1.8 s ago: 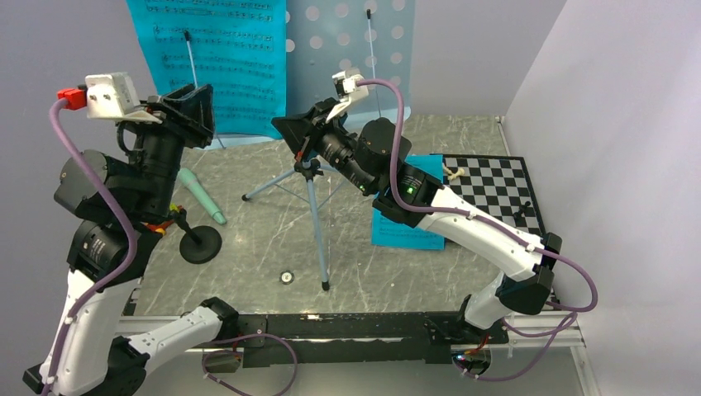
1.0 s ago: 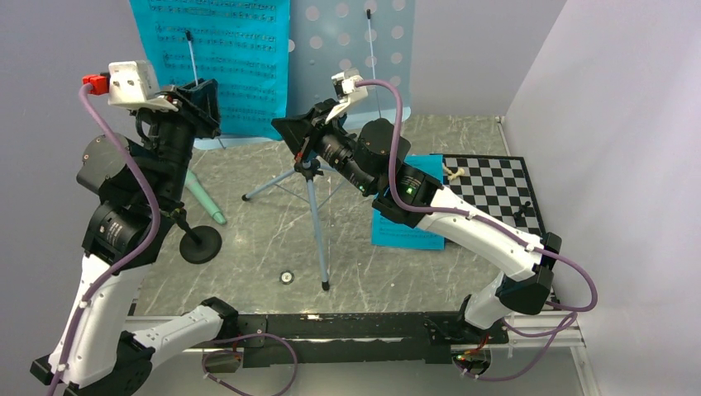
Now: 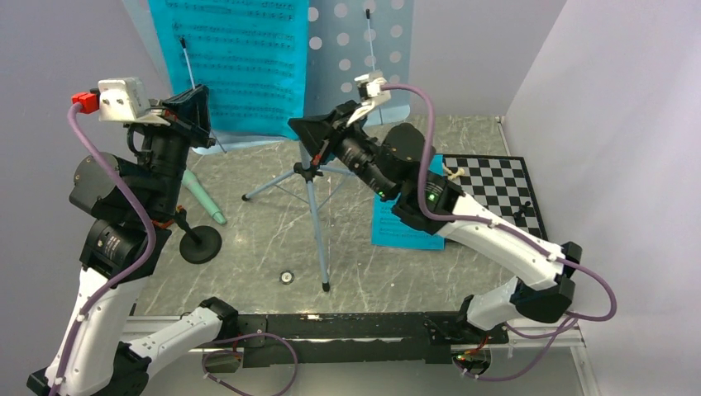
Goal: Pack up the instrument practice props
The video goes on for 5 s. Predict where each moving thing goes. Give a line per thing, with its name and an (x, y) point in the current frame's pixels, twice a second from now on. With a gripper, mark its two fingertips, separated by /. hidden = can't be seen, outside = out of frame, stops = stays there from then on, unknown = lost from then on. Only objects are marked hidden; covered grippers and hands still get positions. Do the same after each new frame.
blue sheet music page: (237, 57) (295, 53) (360, 86) (332, 180) (362, 249) (415, 226) (422, 171) (424, 122) (410, 129) (403, 103) (402, 109)
robot's left gripper: (203, 85)/(203, 85) (202, 86)/(202, 86) (193, 87)/(209, 87) (162, 115)/(205, 116) (175, 156)/(210, 156) (191, 163)/(222, 161) (207, 181)/(235, 180) (218, 193)/(246, 193) (230, 191)/(257, 192) (231, 192)/(258, 192) (238, 193)/(264, 194)
robot's right gripper: (291, 118)/(291, 118) (334, 118)/(334, 118) (385, 177)/(385, 177) (377, 245)/(377, 245) (416, 231)/(416, 231) (448, 188)/(448, 188) (441, 123)/(441, 123) (452, 82)/(452, 82) (439, 103)/(439, 103) (438, 71)/(438, 71) (426, 102)/(426, 102)

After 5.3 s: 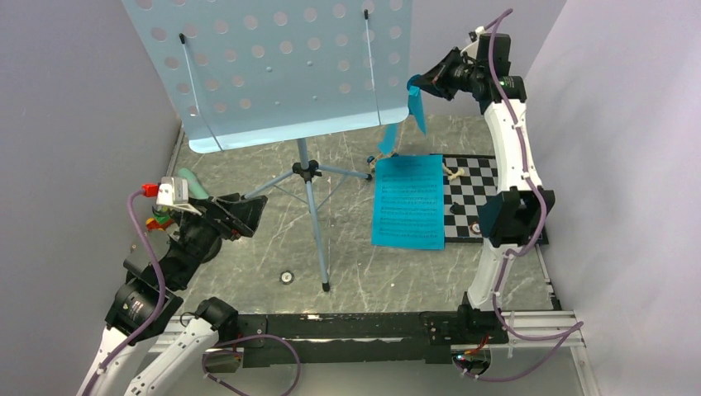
blue sheet music page: (402, 113) (399, 137) (399, 142) (399, 164) (400, 183) (404, 185) stops
robot's left gripper: (239, 194)/(265, 195) (245, 198)/(269, 200) (247, 199)/(270, 200) (254, 200)/(275, 201) (262, 205)/(282, 206) (263, 207)/(283, 207) (266, 211)/(287, 211) (270, 212)/(290, 212) (272, 213)/(293, 212) (263, 217)/(286, 216) (267, 203)/(293, 212)
robot's right gripper: (414, 83)/(414, 83) (421, 118)/(421, 118) (409, 108)/(409, 108) (422, 145)/(422, 145) (421, 187)/(421, 187) (439, 191)/(440, 191) (443, 202)/(445, 205) (443, 200)/(451, 211) (447, 188)/(459, 201) (422, 174)/(438, 182) (399, 205)/(415, 207)

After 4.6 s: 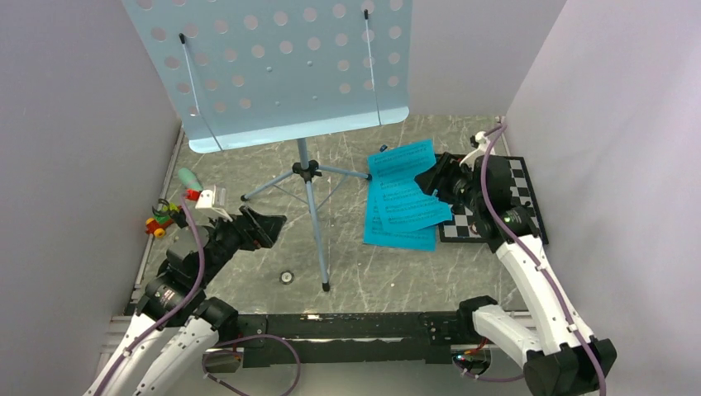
robot's left gripper: (260, 216)/(284, 216) (271, 194)/(297, 207) (281, 159)/(307, 174) (288, 139)/(310, 151) (294, 127)/(307, 133) (302, 129)/(308, 133) stops
robot's right gripper: (417, 177)/(433, 182) (394, 204)/(410, 205) (388, 200)/(403, 201) (383, 201)/(397, 201) (371, 205)/(385, 205) (345, 185)/(360, 188) (322, 170)/(332, 182) (315, 165)/(319, 177) (313, 166)/(315, 173) stops

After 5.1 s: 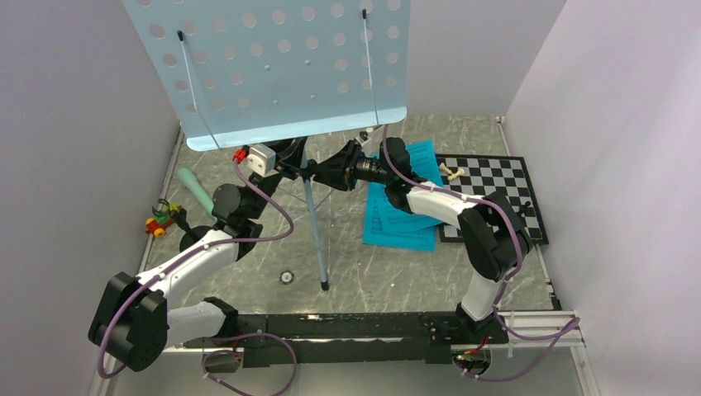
robot's right gripper: (312, 169)/(313, 177) (312, 171)/(315, 176) (317, 168)/(326, 172) (317, 162)/(321, 173) (315, 173)/(317, 177) (317, 176)/(318, 176) (321, 173)/(322, 173) (322, 172)/(322, 171) (338, 170)/(363, 148) (337, 169)/(363, 162) (325, 170)/(334, 185)

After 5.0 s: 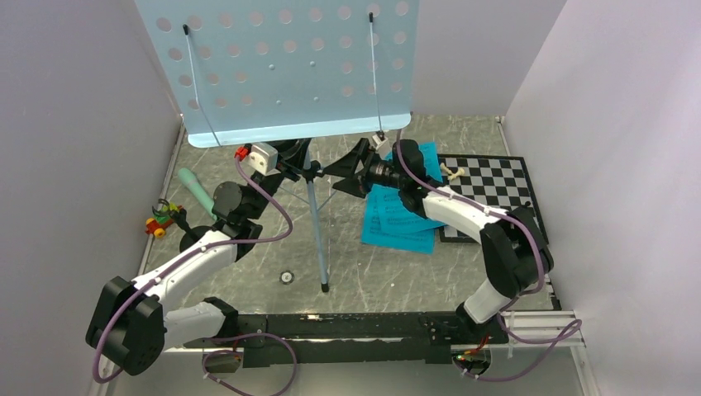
light blue tripod music stand: (284, 86) (283, 86) (281, 86) (283, 88) (288, 90) (287, 89) (279, 93) (283, 96) (293, 100) stops
robot's left gripper: (304, 132)/(310, 135) (304, 132)/(310, 135) (303, 132)/(309, 135) (303, 132)/(309, 136) (306, 134)/(312, 137) (306, 133)/(312, 137) (301, 138)/(306, 141) (303, 140)/(308, 143) (316, 144)/(321, 148) stops
robot's right gripper: (324, 170)/(333, 185) (315, 169)/(319, 177) (317, 171)/(317, 172) (317, 172)/(317, 172) (320, 175)/(320, 175) (333, 188)/(358, 170) (349, 199)/(372, 188) (345, 158)/(358, 151) (335, 152)/(338, 139) (319, 148)/(322, 131) (313, 141)/(313, 125)

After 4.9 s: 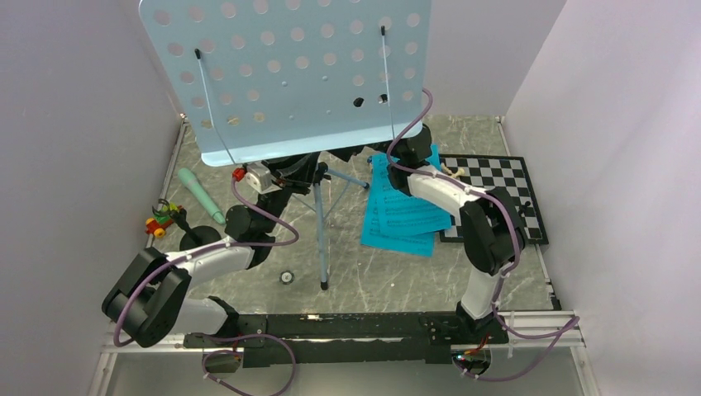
blue sheet music page: (411, 189) (411, 189) (411, 189) (411, 189) (412, 190) (417, 194) (419, 199) (418, 200) (411, 202) (406, 202) (401, 202)
blue sheet music page: (400, 208) (400, 208) (402, 209) (402, 209) (403, 210) (408, 214) (410, 219) (409, 219) (400, 222) (397, 223) (393, 223)
light blue tripod music stand: (294, 103) (291, 105) (298, 98) (298, 97) (307, 100) (325, 101) (334, 100) (332, 98) (321, 92) (315, 92) (308, 95)
robot's left gripper: (317, 148)/(322, 152) (315, 150)/(320, 153) (313, 161)/(327, 169) (302, 174)/(323, 184) (303, 198)/(327, 209) (317, 205)/(339, 217) (310, 197)/(335, 210) (302, 176)/(331, 190) (283, 172)/(315, 183) (275, 172)/(308, 182) (289, 170)/(318, 186)
robot's right gripper: (313, 141)/(313, 125) (307, 145)/(304, 129) (300, 142)/(298, 135) (301, 141)/(299, 135) (305, 142)/(304, 136) (318, 142)/(320, 136) (322, 142)/(324, 135) (322, 140)/(324, 133) (311, 134)/(312, 128) (307, 134)/(308, 128) (301, 139)/(302, 133)

